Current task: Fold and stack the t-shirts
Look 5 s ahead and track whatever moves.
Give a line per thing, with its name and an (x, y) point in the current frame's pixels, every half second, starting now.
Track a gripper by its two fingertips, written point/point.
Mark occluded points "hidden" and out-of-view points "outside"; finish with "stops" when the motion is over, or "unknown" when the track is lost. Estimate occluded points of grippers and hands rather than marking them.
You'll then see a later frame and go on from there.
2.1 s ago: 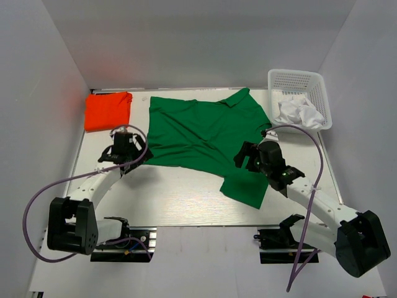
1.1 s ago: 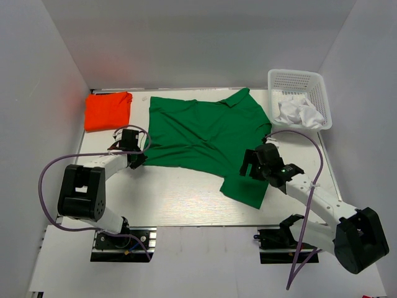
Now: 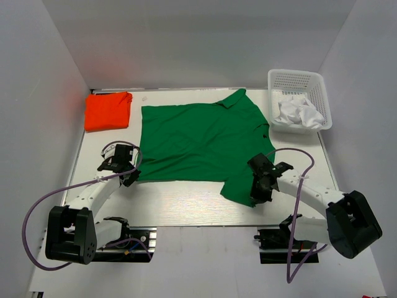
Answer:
green t-shirt: (210, 146) (210, 148) (211, 151) (211, 148) (211, 140) stops
robot's left gripper: (134, 178)/(134, 178) (136, 176)/(136, 176) (137, 179)/(137, 179) (140, 162)/(140, 162) (141, 143)/(141, 143) (135, 140)/(148, 128) (137, 152)/(152, 141) (132, 157)/(147, 145) (130, 157)/(146, 145) (139, 149)/(154, 139) (157, 158)/(170, 148)
robot's right gripper: (253, 202)/(253, 202) (264, 194)/(264, 194) (267, 193)/(267, 193) (262, 162)/(262, 162) (259, 137)/(259, 137) (240, 120)/(256, 124) (234, 143)/(249, 148) (228, 144)/(243, 149) (221, 127)/(234, 133) (229, 125)/(243, 131) (242, 146)/(257, 154)

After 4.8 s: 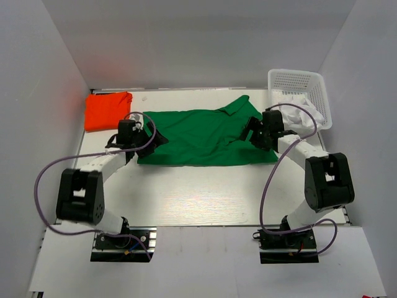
green t-shirt: (209, 137) (209, 143) (212, 159) stops
robot's left gripper: (154, 150)/(167, 141) (151, 166)/(165, 157) (143, 170)/(158, 160) (139, 158)/(153, 148) (134, 152)/(150, 141) (138, 154)/(153, 144) (138, 154)/(153, 143) (138, 152)/(153, 142) (138, 132)/(153, 123) (143, 131)/(150, 126) (149, 127)/(149, 127)
robot's right gripper: (240, 138)/(255, 146) (244, 155)/(259, 163) (239, 167)/(254, 172) (222, 158)/(237, 161) (217, 136)/(232, 139) (229, 161)/(246, 164) (221, 151)/(237, 154) (223, 135)/(240, 140) (234, 118)/(251, 124) (238, 114)/(254, 118) (240, 116)/(255, 121)

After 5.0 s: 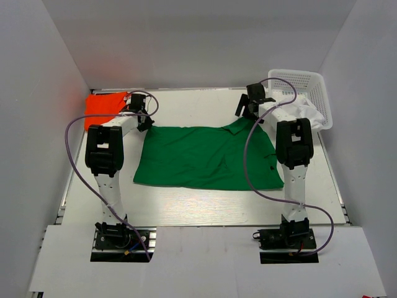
robot's left gripper: (149, 127)/(149, 127) (149, 127)/(149, 127) (149, 127)/(149, 127) (149, 127)/(149, 127) (148, 127)/(148, 127) (143, 128)/(143, 128) (143, 132)/(143, 132) (141, 144)/(141, 144) (128, 163)/(142, 149) (151, 158)/(165, 148) (149, 187)/(164, 177)
robot's right gripper: (240, 116)/(256, 121) (241, 111)/(255, 116) (240, 108)/(249, 111) (244, 110)/(249, 113) (247, 113)/(247, 113) (256, 115)/(256, 115) (264, 133)/(264, 133) (265, 154)/(265, 154) (260, 170)/(277, 178) (245, 160)/(261, 167) (219, 133)/(234, 137)

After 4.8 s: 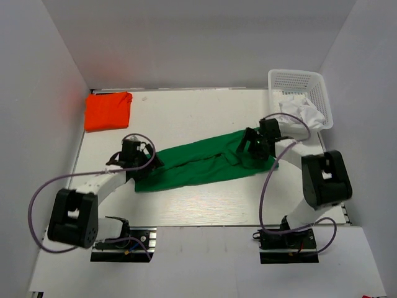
green t-shirt: (208, 161) (196, 150) (197, 150) (200, 153) (202, 155) (202, 155) (202, 155) (201, 157) (201, 155) (202, 148) (203, 140)
robot's left gripper: (148, 174)/(163, 164) (169, 188)/(183, 180) (203, 194)/(221, 193) (199, 201)/(217, 206) (166, 189)/(186, 187) (160, 204)/(179, 202) (173, 206)/(182, 205) (178, 210)/(178, 210) (180, 206)/(180, 206) (182, 181)/(182, 181) (185, 151)/(185, 151)
robot's right gripper: (237, 150)/(252, 156) (192, 112)/(206, 113) (192, 110)/(206, 112) (201, 106)/(215, 106) (217, 111)/(233, 111) (209, 192)/(224, 188) (204, 215)/(220, 212) (207, 216)/(211, 215) (208, 212)/(208, 212) (213, 178)/(213, 178) (218, 154)/(218, 154)

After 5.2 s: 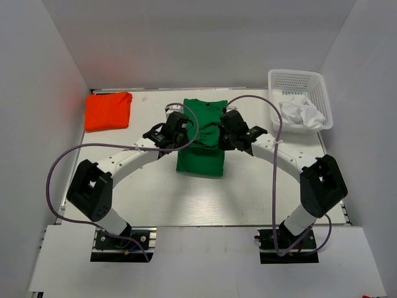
green t-shirt: (203, 138) (203, 135) (203, 135) (203, 135) (202, 132) (203, 130) (203, 129) (203, 129) (205, 130) (204, 147) (203, 146)
robot's left gripper: (186, 140)/(186, 140) (188, 131)/(188, 131) (177, 128)/(195, 125) (168, 138)/(186, 133) (149, 160)/(168, 153) (155, 161)/(173, 156) (170, 163)/(181, 161) (176, 159)/(182, 158) (180, 159)/(180, 159) (182, 175)/(182, 175) (180, 168)/(180, 168)
robot's right gripper: (220, 146)/(220, 146) (220, 135)/(220, 135) (214, 130)/(226, 131) (207, 136)/(223, 136) (188, 135)/(203, 135) (194, 120)/(210, 119) (217, 152)/(233, 152) (213, 157)/(228, 156) (220, 159)/(220, 159) (223, 174)/(223, 174) (224, 164)/(224, 164)

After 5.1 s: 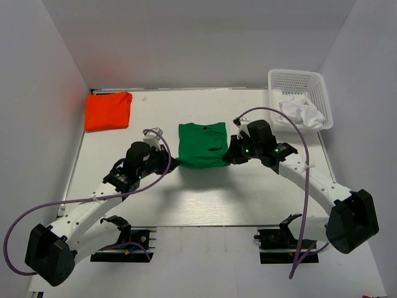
green t-shirt: (203, 146) (202, 142) (203, 140) (201, 137) (201, 135) (201, 136) (201, 135) (201, 134) (204, 135) stops
robot's left gripper: (179, 162)/(179, 162) (177, 136)/(177, 136) (178, 125)/(178, 125) (175, 120)/(179, 118) (166, 122)/(182, 117) (169, 120)/(185, 116) (182, 119)/(182, 119) (185, 112)/(185, 112) (190, 117)/(190, 117) (180, 114)/(195, 112) (181, 130)/(196, 129)
robot's right gripper: (223, 159)/(223, 159) (224, 140)/(224, 140) (223, 131)/(223, 131) (215, 124)/(223, 126) (215, 123)/(227, 125) (209, 115)/(221, 115) (215, 119)/(215, 119) (219, 117)/(219, 117) (225, 121)/(225, 121) (219, 117)/(232, 120) (224, 127)/(237, 128)

